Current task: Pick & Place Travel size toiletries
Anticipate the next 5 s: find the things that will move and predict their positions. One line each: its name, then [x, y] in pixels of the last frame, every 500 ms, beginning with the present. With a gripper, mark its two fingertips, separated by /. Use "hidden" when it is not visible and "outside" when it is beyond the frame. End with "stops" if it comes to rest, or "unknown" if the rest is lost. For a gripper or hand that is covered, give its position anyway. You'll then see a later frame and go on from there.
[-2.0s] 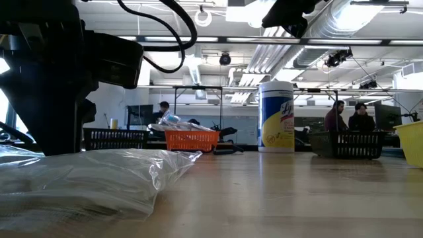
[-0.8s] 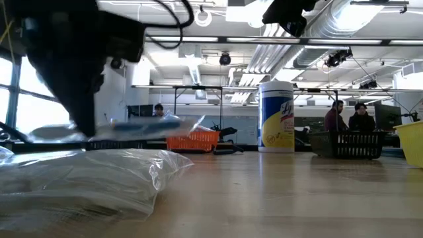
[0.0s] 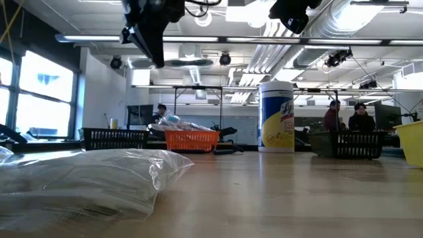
plastic-wrapped toothbrush: [171, 63] [186, 64] [191, 90] [196, 115] [195, 126] [194, 129] stops
robot's left gripper: [160, 67]/[160, 67] [176, 68]/[176, 68] [187, 94]/[187, 94] [187, 119]/[187, 119] [184, 128]/[185, 128] [182, 131]/[183, 131] [184, 119]/[187, 119] [194, 102]/[200, 98] [211, 98]/[219, 94] [213, 98]/[223, 95] [213, 121]/[224, 118]
robot's right gripper: [270, 14]/[269, 17] [268, 20]/[268, 22] [267, 24]/[267, 27] [267, 24]/[267, 27] [267, 24]/[267, 27] [266, 24]/[266, 26] [266, 24]/[266, 26] [267, 24]/[267, 26] [267, 23]/[267, 25] [270, 15]/[269, 18] [270, 14]/[270, 17]

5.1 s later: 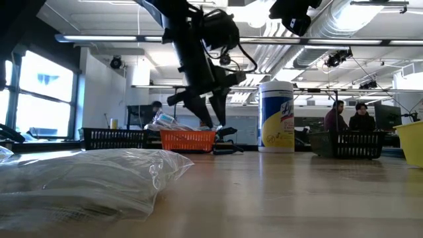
dark disposable razor: [228, 151] [228, 151] [228, 151] [228, 151] [228, 151] [228, 151] [227, 150] [225, 149] [213, 121] [167, 93] [128, 89]
robot's left gripper: [211, 124]/[222, 121] [213, 143]/[224, 142] [210, 144]/[221, 144] [211, 153]/[222, 154] [211, 153]/[221, 153] [215, 154]/[218, 154] [215, 156]/[218, 156] [207, 148]/[210, 148] [192, 115]/[195, 115] [144, 81]/[147, 81] [107, 73]/[109, 74]

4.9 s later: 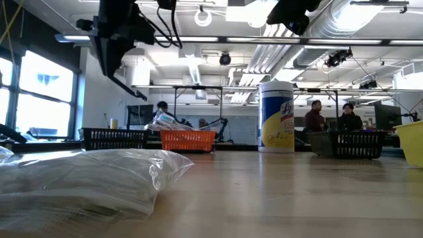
robot's left gripper: [106, 74]/[108, 74] [104, 93]/[104, 93] [103, 93]/[103, 93] [124, 75]/[124, 75] [137, 84]/[143, 83] [140, 100]/[150, 98] [140, 126]/[150, 126] [139, 139]/[149, 139] [137, 145]/[147, 146] [141, 146]/[143, 146] [139, 146]/[141, 146]

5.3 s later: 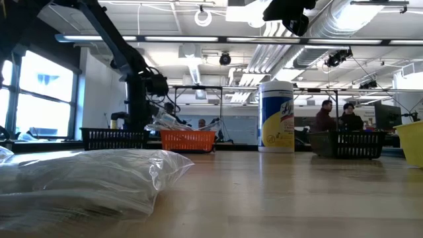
dark disposable razor: hidden [126, 118] [119, 102] [117, 113] [116, 122] hidden hidden hidden hidden hidden hidden
robot's left gripper: [137, 142]/[139, 142] [139, 116]/[140, 116] [135, 96]/[136, 96] [128, 118]/[129, 118] [131, 120]/[134, 121] [135, 115]/[142, 116] [166, 97]/[174, 95] [197, 72]/[198, 72] [205, 60]/[205, 60] [171, 57]/[171, 57] [157, 81]/[157, 81]
robot's right gripper: [264, 16]/[264, 19] [263, 15]/[263, 18] [258, 9]/[258, 11] [258, 8]/[258, 10] [257, 5]/[256, 8] [256, 5]/[256, 8] [255, 1]/[255, 4] [256, 4]/[256, 6] [260, 11]/[260, 13] [240, 34]/[240, 36] [221, 46]/[222, 48]

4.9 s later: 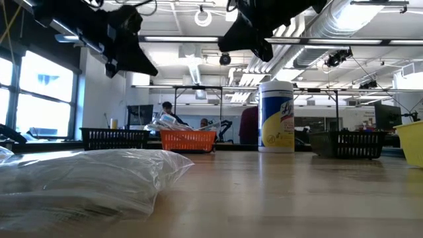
robot's left gripper: [157, 73]/[157, 73] [168, 106]/[168, 106] [179, 122]/[179, 122] [183, 132]/[183, 132] [184, 139]/[184, 139] [187, 130]/[187, 130] [194, 118]/[194, 118] [198, 118]/[198, 118] [198, 118]/[199, 118] [199, 116]/[203, 115] [207, 131]/[212, 133]
robot's right gripper: [221, 46]/[222, 48] [221, 38]/[222, 41] [217, 22]/[218, 25] outside outside outside outside outside outside outside outside

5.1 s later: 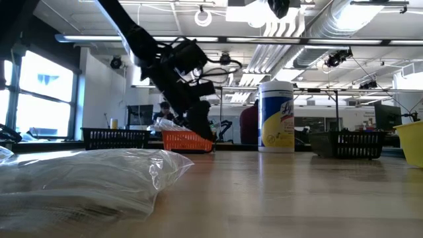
dark disposable razor: [192, 151] [192, 151] [192, 151] [192, 151] [192, 151] [191, 150] [188, 137] [181, 113] [161, 107] [136, 109] [110, 110]
robot's left gripper: [207, 135]/[212, 137] [206, 140]/[212, 143] [204, 142]/[209, 144] [203, 151]/[209, 154] [205, 150]/[210, 152] [206, 151]/[206, 151] [205, 146]/[205, 146] [200, 109]/[200, 109] [170, 107]/[170, 107] [156, 111]/[156, 111] [130, 112]/[130, 112]

